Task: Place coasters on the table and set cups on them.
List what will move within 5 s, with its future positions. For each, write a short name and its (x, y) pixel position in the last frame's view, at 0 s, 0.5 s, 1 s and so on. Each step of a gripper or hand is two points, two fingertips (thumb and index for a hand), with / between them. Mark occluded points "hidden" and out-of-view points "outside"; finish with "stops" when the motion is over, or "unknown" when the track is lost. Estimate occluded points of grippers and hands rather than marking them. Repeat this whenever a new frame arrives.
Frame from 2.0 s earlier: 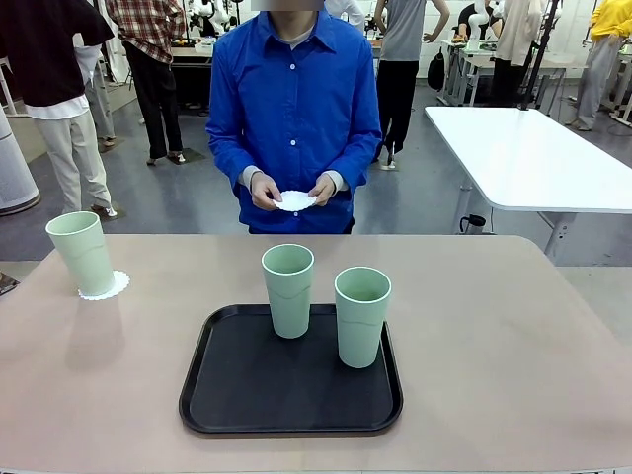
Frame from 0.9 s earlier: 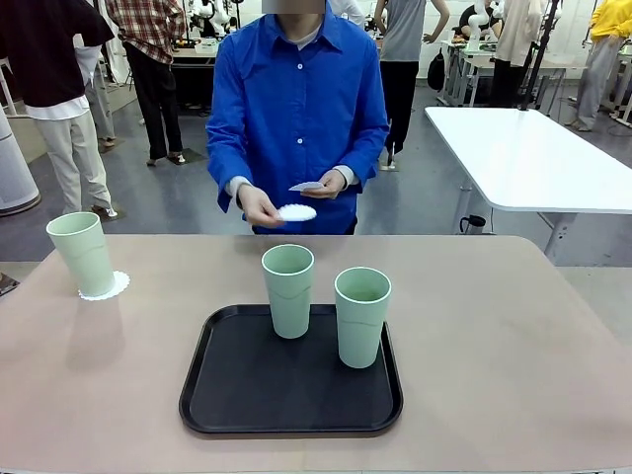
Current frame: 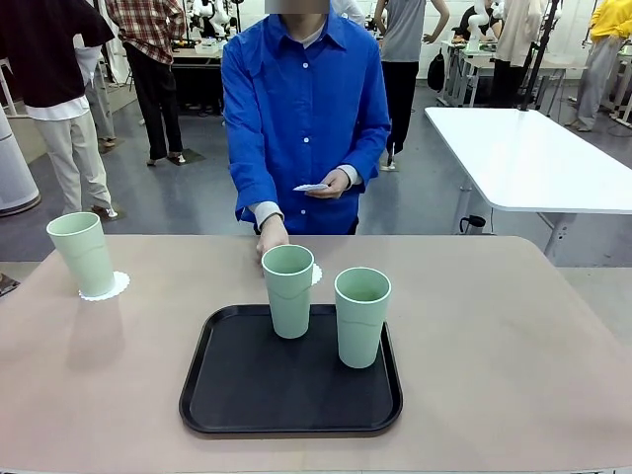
white paper coaster: (311, 187) (306, 194) (291, 196) (287, 198) (288, 198) (300, 197) stops
hand on the left: (280, 260)/(271, 265) (286, 188)/(292, 202) (280, 193)/(283, 200) (278, 195)/(280, 202) (280, 196)/(280, 202) (291, 194)/(290, 201) stops
hand on the right: (321, 184)/(305, 193) (314, 191)/(301, 199) (299, 193)/(290, 201) (294, 195)/(285, 203) (294, 196)/(285, 204) (307, 195)/(298, 204) (312, 195)/(307, 204) stops
robot's left gripper: outside outside outside outside outside outside (88, 203)/(86, 191) (161, 265)/(161, 239) (180, 281)/(180, 254) (180, 279)/(179, 252) (199, 267)/(196, 242)

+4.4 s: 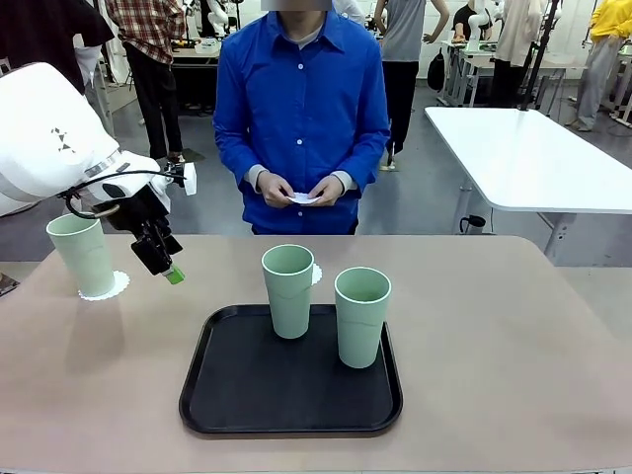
robot's left gripper: (178, 280)/(178, 252) (199, 267)/(196, 242) (199, 267)/(196, 242) (203, 263)/(199, 239) (201, 267)/(197, 242) (220, 249)/(224, 228) (232, 285)/(239, 256) (237, 286)/(244, 257) (243, 302)/(250, 272) (252, 307)/(258, 279) (265, 318)/(275, 287)

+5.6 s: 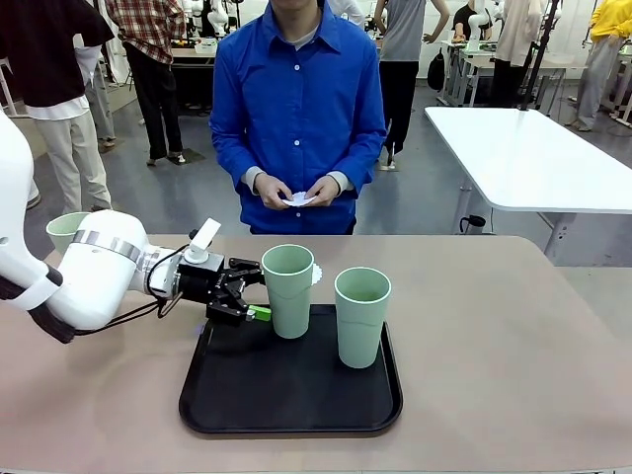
light green plastic cup: (288, 290) (292, 291) (297, 291) (301, 290) (303, 293) (296, 243) (294, 216) (296, 206) (297, 197) (296, 199) (295, 204)
robot's left gripper: (271, 315)/(280, 283) (281, 321)/(291, 289) (291, 321)/(301, 290) (300, 322)/(310, 290) (305, 321)/(314, 294) (301, 290)/(307, 266) (294, 237)/(298, 215) (293, 233)/(298, 212) (301, 216)/(302, 200) (304, 216)/(306, 200) (301, 224)/(303, 207)

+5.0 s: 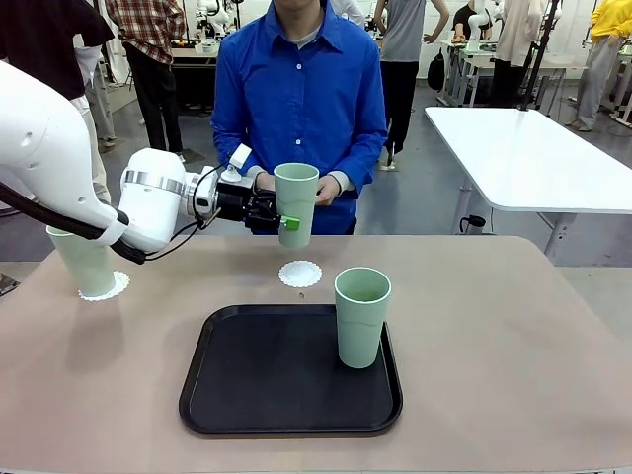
light green plastic cup: (295, 204) (296, 217) (298, 224) (299, 231) (298, 236) (299, 242) (300, 242) (299, 242) stops
robot's left gripper: (301, 224)/(303, 207) (299, 238)/(304, 220) (304, 247)/(310, 228) (304, 253)/(310, 233) (303, 256)/(309, 236) (303, 262)/(308, 243) (303, 264)/(308, 243) (301, 264)/(307, 241) (301, 264)/(306, 241) (297, 261)/(303, 238) (290, 261)/(296, 239)

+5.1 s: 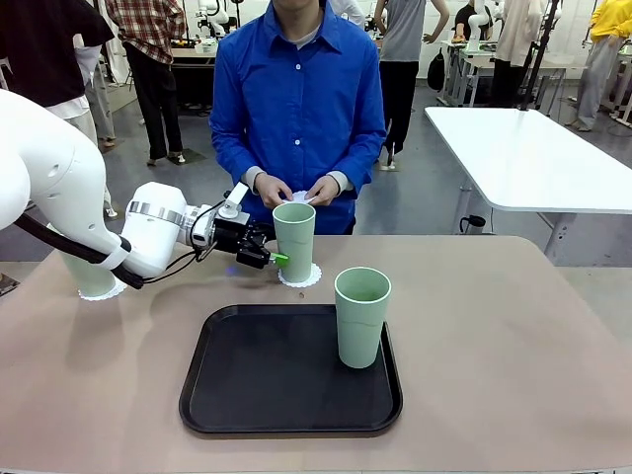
robot's left gripper: (289, 261)/(295, 240) (276, 260)/(282, 239) (240, 252)/(241, 233) (213, 225)/(206, 206) (192, 234)/(180, 215) (191, 236)/(179, 218) (172, 242)/(153, 224) (86, 287)/(48, 271) (91, 289)/(58, 279) (31, 236)/(36, 262) outside

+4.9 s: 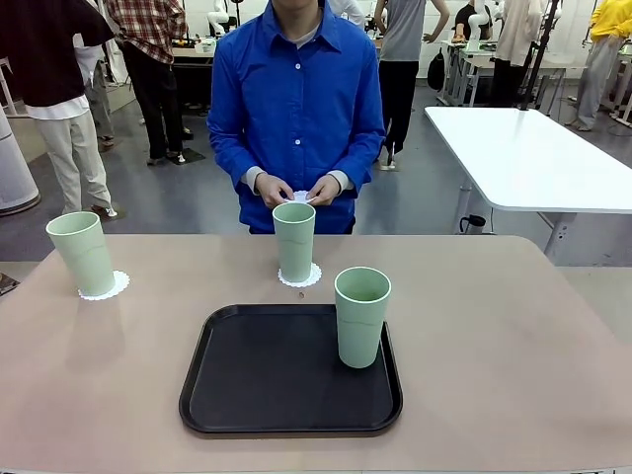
white paper coaster: (300, 198) (300, 198) (334, 208) (420, 231) (482, 272) (482, 277) stops
hand on the left: (293, 197)/(286, 203) (293, 197)/(286, 204) (292, 198)/(285, 206) (292, 199)/(283, 207) (290, 199)/(281, 207) (285, 201)/(277, 209) (279, 206)/(274, 216) (275, 208)/(271, 219) (274, 208)/(271, 219) (278, 216)/(278, 230) (283, 223)/(280, 234)
hand on the right: (308, 197)/(311, 202) (308, 197)/(311, 203) (340, 206)/(347, 209) (423, 224)/(435, 223) (471, 254)/(481, 254) (420, 241)/(426, 249) (291, 205)/(288, 223) (264, 199)/(258, 219) (264, 200)/(258, 219) (288, 216)/(284, 229) (293, 222)/(290, 234)
robot's right gripper: outside outside outside outside outside outside outside outside (628, 277)/(609, 237) (544, 224)/(521, 230) (484, 273)/(468, 290)

